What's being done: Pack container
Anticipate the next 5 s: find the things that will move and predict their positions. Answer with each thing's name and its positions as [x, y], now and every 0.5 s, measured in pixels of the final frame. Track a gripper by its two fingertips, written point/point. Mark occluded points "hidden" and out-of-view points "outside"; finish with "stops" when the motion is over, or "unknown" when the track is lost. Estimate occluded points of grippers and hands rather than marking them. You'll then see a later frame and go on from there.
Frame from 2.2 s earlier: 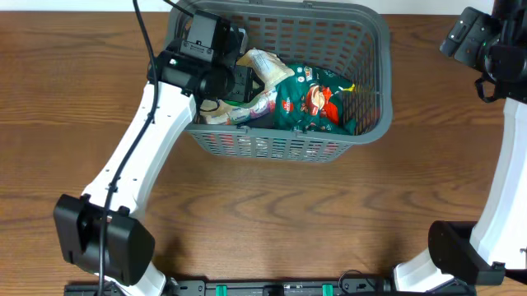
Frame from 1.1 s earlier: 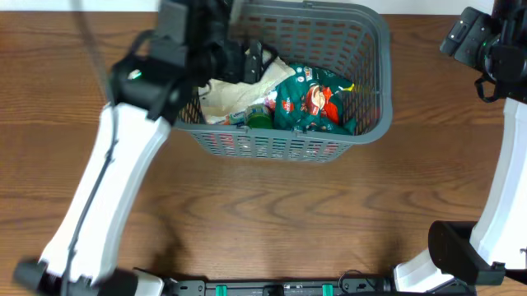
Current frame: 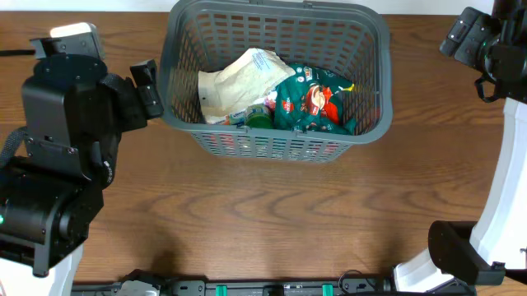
robot's left gripper: [71, 80]/[138, 69] [71, 81]/[138, 70] [52, 86]/[123, 73] outside/[37, 110] [37, 162]/[96, 138] [84, 188]/[132, 169] [108, 198]/[152, 183] [117, 203]/[158, 189] [119, 204]/[161, 192] [126, 205]/[168, 198] [128, 199]/[172, 202]

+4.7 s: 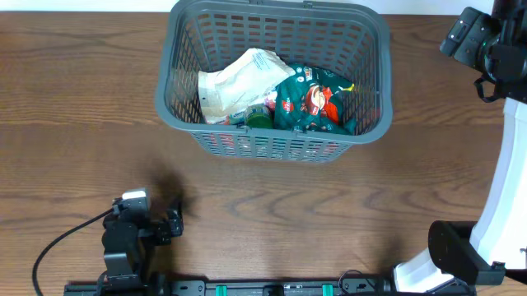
robot's left gripper: [128, 203]/[170, 199] [128, 198]/[171, 202] [120, 187]/[165, 189] [115, 174]/[162, 174] [112, 168]/[159, 165] [112, 168]/[159, 165] [110, 170]/[156, 163] stops
robot's right gripper: [465, 35]/[522, 62] [465, 35]/[522, 62] [465, 35]/[522, 62] [465, 35]/[522, 62] [465, 35]/[522, 62] [465, 35]/[522, 62] [465, 35]/[522, 62] [465, 35]/[522, 62] [465, 35]/[522, 62] [467, 36]/[525, 63] [479, 2]/outside

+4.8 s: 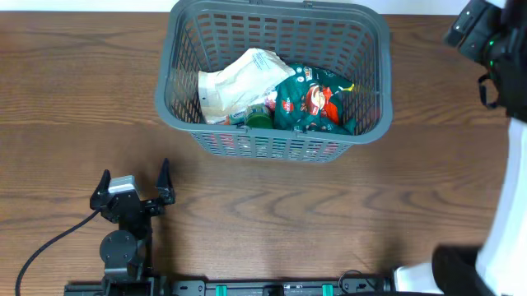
robot's right gripper: [472, 17]/outside [461, 70]/[519, 94] [419, 127]/[473, 137] [383, 155]/[434, 151] [375, 160]/[422, 157] [372, 161]/[417, 158] [370, 162]/[414, 160] [368, 164]/[412, 162] stops

